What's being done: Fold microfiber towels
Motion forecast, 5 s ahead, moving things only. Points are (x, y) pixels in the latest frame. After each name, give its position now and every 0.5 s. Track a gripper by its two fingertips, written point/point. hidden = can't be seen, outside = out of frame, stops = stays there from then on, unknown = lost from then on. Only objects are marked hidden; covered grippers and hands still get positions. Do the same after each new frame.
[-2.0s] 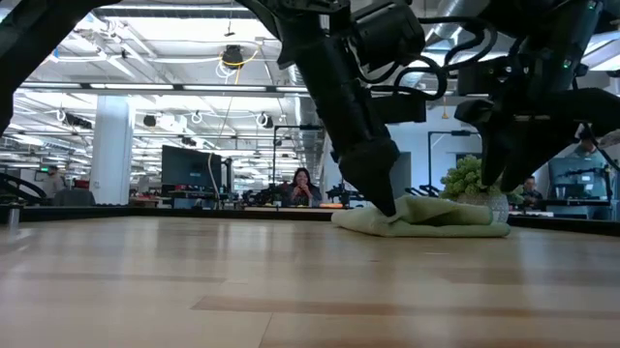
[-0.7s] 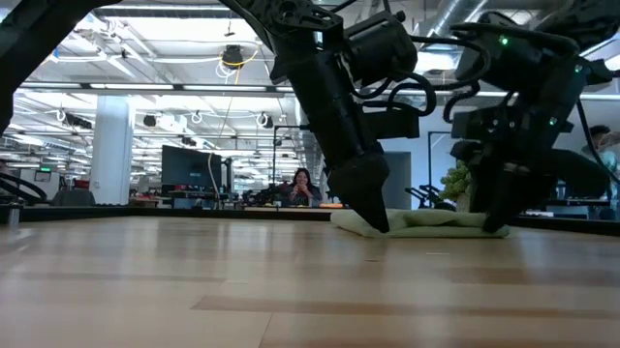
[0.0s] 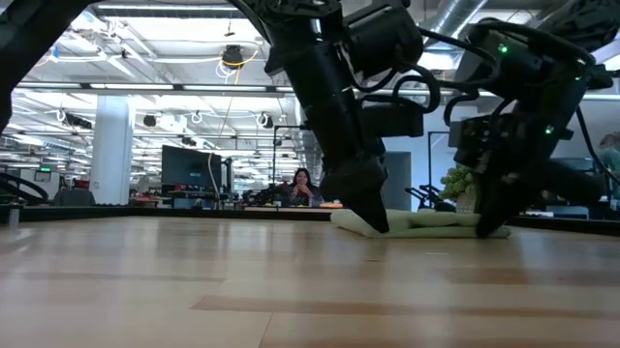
light green microfiber towel: (419, 223) (418, 223) (418, 223) (423, 221) (443, 208) (469, 195) (510, 185) (552, 175) (591, 189) (604, 188) (609, 170)
robot's left gripper: (383, 219)/(383, 231) (395, 209)/(399, 222) (392, 215)/(398, 227) (384, 228)/(389, 240) (387, 227)/(387, 227) (435, 163)/(435, 163) (501, 80)/(501, 80) outside outside outside outside
robot's right gripper: (483, 239)/(478, 235) (476, 236)/(475, 235) (475, 236)/(474, 235) (476, 236)/(475, 235) (478, 224)/(477, 224) (535, 182)/(533, 182) outside outside outside outside outside

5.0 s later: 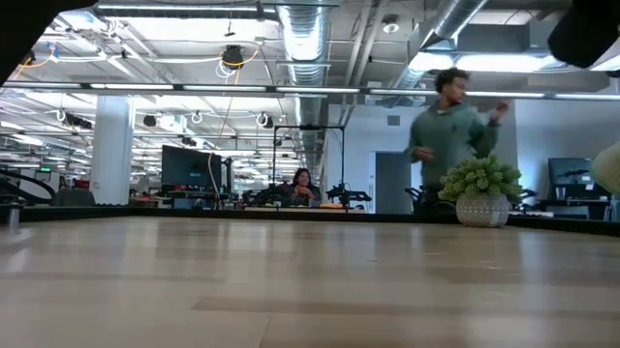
robot's left gripper: outside outside outside outside outside (348, 42)/(348, 42) outside outside (152, 11)/(152, 11) (140, 52)/(140, 52) (138, 64)/(138, 64)

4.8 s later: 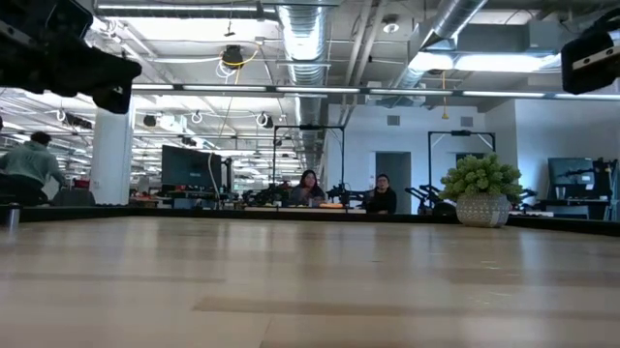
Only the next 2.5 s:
robot's right gripper: outside outside/(612, 13) stops

